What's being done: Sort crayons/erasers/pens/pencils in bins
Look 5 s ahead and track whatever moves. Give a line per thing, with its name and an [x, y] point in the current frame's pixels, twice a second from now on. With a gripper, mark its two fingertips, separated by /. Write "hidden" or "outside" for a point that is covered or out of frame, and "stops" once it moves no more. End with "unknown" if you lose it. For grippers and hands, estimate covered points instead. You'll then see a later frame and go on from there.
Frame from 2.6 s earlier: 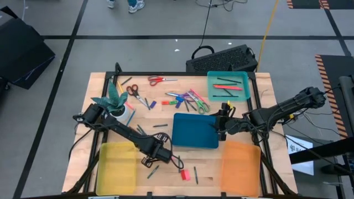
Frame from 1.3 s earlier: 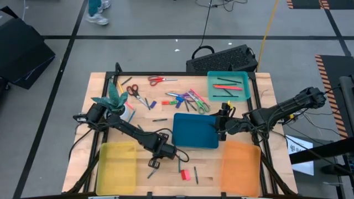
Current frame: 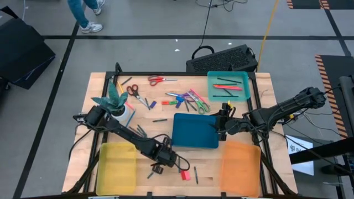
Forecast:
pink pen: hidden hidden hidden [167, 155] [168, 156] [168, 156] [168, 156] [168, 156] [167, 153] [169, 148] [173, 140]
robot's left gripper: [170, 156]/[169, 160] [176, 160]/[174, 164] [175, 160]/[173, 164] [170, 156]/[168, 160] [172, 159]/[170, 162] [171, 159]/[169, 163] [172, 160]/[172, 162] [172, 160]/[172, 161] [170, 154]/[170, 155] [175, 152]/[175, 152] [181, 141]/[181, 142]
robot's right gripper: [209, 123]/[210, 116] [209, 125]/[210, 118] [207, 125]/[208, 117] [207, 125]/[208, 117] [206, 125]/[207, 117] [205, 125]/[207, 117] [205, 125]/[207, 117] [205, 125]/[207, 117] [205, 125]/[207, 117] [205, 128]/[206, 120] [206, 134]/[206, 126]

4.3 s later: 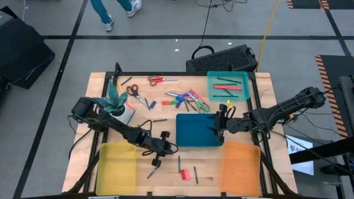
pink pen: [168, 151] [171, 144] [177, 135] [178, 128] [182, 127] [188, 128] [190, 126] [190, 124] [189, 124] [193, 117] hidden
robot's left gripper: [173, 153]/[173, 154] [179, 145]/[178, 146] [186, 134]/[186, 135] [185, 127]/[185, 128] [187, 125]/[187, 125] [196, 127]/[196, 128] [196, 126]/[196, 127] [196, 122]/[196, 123] [197, 120]/[197, 126] [179, 112]/[179, 127] [162, 116]/[164, 127]
robot's right gripper: [205, 126]/[206, 118] [205, 131]/[206, 123] [207, 138]/[207, 130] [201, 140]/[202, 131] [186, 132]/[187, 124] [185, 134]/[185, 125] [188, 128]/[188, 122] [187, 124]/[187, 123] [186, 123]/[187, 123] [191, 116]/[191, 116] [210, 86]/[210, 86]

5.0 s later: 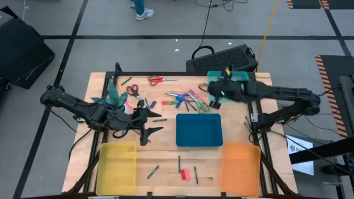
gray pen: [142, 136] [142, 136] [142, 136] [142, 136] hidden [142, 136] [143, 135] [144, 133] [142, 132] [151, 132] [158, 133]
robot's left gripper: [162, 116]/[164, 127] [165, 119]/[167, 129] [166, 119]/[169, 129] [156, 119]/[160, 127] [156, 137]/[155, 144] [140, 136]/[139, 138] [141, 133]/[140, 136] [144, 131]/[143, 134] [145, 131]/[145, 134] [147, 131]/[147, 132] [162, 131]/[162, 131]
robot's right gripper: [210, 86]/[210, 86] [224, 79]/[224, 79] [226, 84]/[227, 84] [223, 84]/[225, 78] [213, 101]/[215, 94] [211, 116]/[212, 108] stops

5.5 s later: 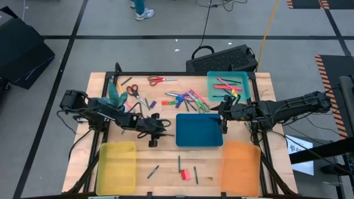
gray pen: [164, 134] [164, 134] [164, 134] [164, 134] [164, 135] [163, 134] [163, 133] [174, 131] [179, 131] stops
robot's left gripper: [167, 131]/[166, 136] [167, 130]/[167, 137] [170, 134]/[170, 139] [170, 136]/[170, 140] [170, 138]/[170, 138] [170, 137]/[170, 138] [171, 133]/[171, 134] [183, 129]/[183, 130] [187, 128]/[187, 129] [187, 128]/[187, 129] [187, 132]/[186, 133]
robot's right gripper: [209, 117]/[210, 110] [207, 116]/[209, 109] [207, 116]/[208, 109] [207, 116]/[208, 109] [207, 116]/[208, 109] [205, 116]/[207, 109] [205, 117]/[207, 109] [190, 127]/[190, 118] [194, 136]/[193, 126] [189, 135]/[190, 127] [189, 135]/[188, 131]

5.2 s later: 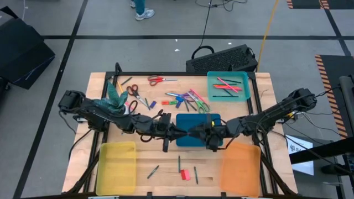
gray pen: [181, 134] [184, 135] [185, 135] [185, 135] [185, 136] [185, 136] [194, 115] [206, 93] hidden hidden hidden
robot's left gripper: [187, 134]/[187, 135] [189, 135]/[189, 136] [189, 136]/[189, 137] [189, 136]/[189, 137] [189, 136]/[189, 137] [188, 132]/[188, 138] [162, 109]/[165, 118] [158, 113]/[161, 121] [157, 115]/[161, 122] [158, 115]/[161, 123] [158, 118]/[161, 126]
robot's right gripper: [188, 134]/[188, 130] [189, 136]/[188, 133] [189, 137]/[188, 133] [189, 138]/[188, 135] [188, 136]/[188, 135] [189, 136]/[188, 135] [193, 119]/[193, 118] [214, 85]/[214, 84] [225, 79]/[225, 78] [226, 78]/[227, 77] [224, 80]/[224, 78]

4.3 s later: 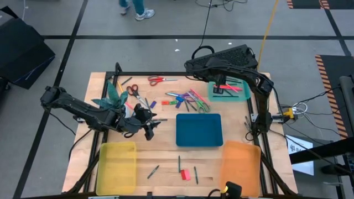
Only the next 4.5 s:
blue pencil: [128, 122] [128, 122] [128, 122] [128, 122] [128, 122] [128, 122] [128, 122] [129, 123] [129, 126] [139, 129]
robot's left gripper: [158, 115]/[161, 123] [158, 116]/[161, 124] [157, 120]/[160, 128] [154, 115]/[158, 121] [157, 114]/[162, 120] [138, 116]/[144, 122] [129, 111]/[135, 116] [132, 113]/[137, 117] [137, 118]/[137, 119] [146, 123]/[146, 123]
robot's right gripper: [227, 78]/[227, 77] [226, 80]/[226, 79] [220, 81]/[220, 77] [200, 90]/[202, 84] [195, 112]/[196, 106] [201, 120]/[201, 114] stops

